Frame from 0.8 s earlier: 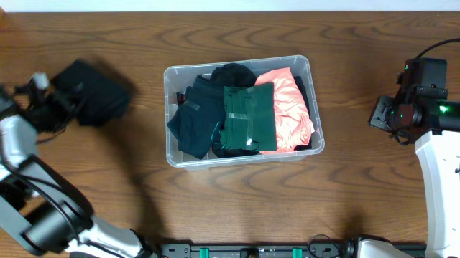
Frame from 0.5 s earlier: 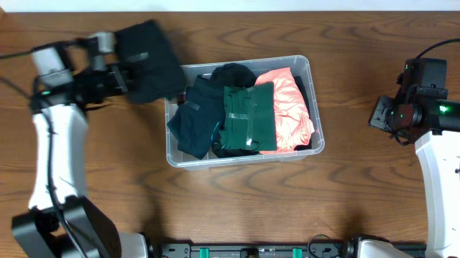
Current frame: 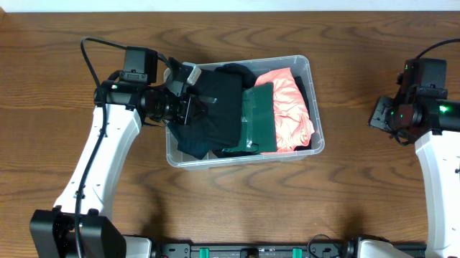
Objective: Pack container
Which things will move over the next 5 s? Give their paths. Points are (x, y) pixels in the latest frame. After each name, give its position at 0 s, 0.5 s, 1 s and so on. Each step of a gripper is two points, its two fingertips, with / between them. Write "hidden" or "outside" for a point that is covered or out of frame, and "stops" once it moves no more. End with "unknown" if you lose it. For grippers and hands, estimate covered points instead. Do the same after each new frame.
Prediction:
black folded garment with tape: (210, 110) (202, 112) stops
robot's left gripper: (202, 108)/(204, 109) (182, 106)/(205, 114) (161, 66)/(197, 78) (195, 83)/(224, 95) (187, 74)/(219, 86) (107, 73)/(150, 74) (107, 90)/(147, 89) (105, 124)/(148, 123) (111, 158)/(153, 157) (112, 162)/(154, 161) (112, 162)/(154, 161)
robot's right gripper: (376, 115)/(397, 123) (376, 115)/(397, 123) (376, 115)/(397, 123) (376, 115)/(397, 123) (374, 115)/(395, 122) (331, 74)/(369, 75) (329, 82)/(369, 79) (348, 120)/(393, 122) (345, 169)/(388, 171) (344, 181)/(386, 182) (342, 174)/(384, 174)

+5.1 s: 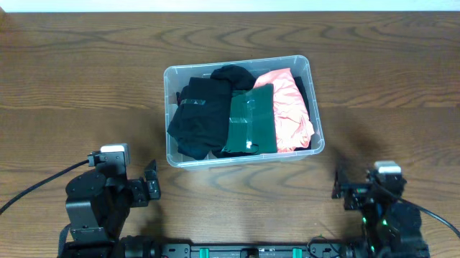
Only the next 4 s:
robot's left gripper: (112, 162)/(154, 161) (112, 162)/(154, 161) (112, 162)/(154, 161) (112, 166)/(154, 165) (122, 161)/(160, 160) (122, 150)/(160, 150) (119, 144)/(158, 143) stops
robot's right gripper: (338, 162)/(378, 162) (332, 144)/(372, 143) stops

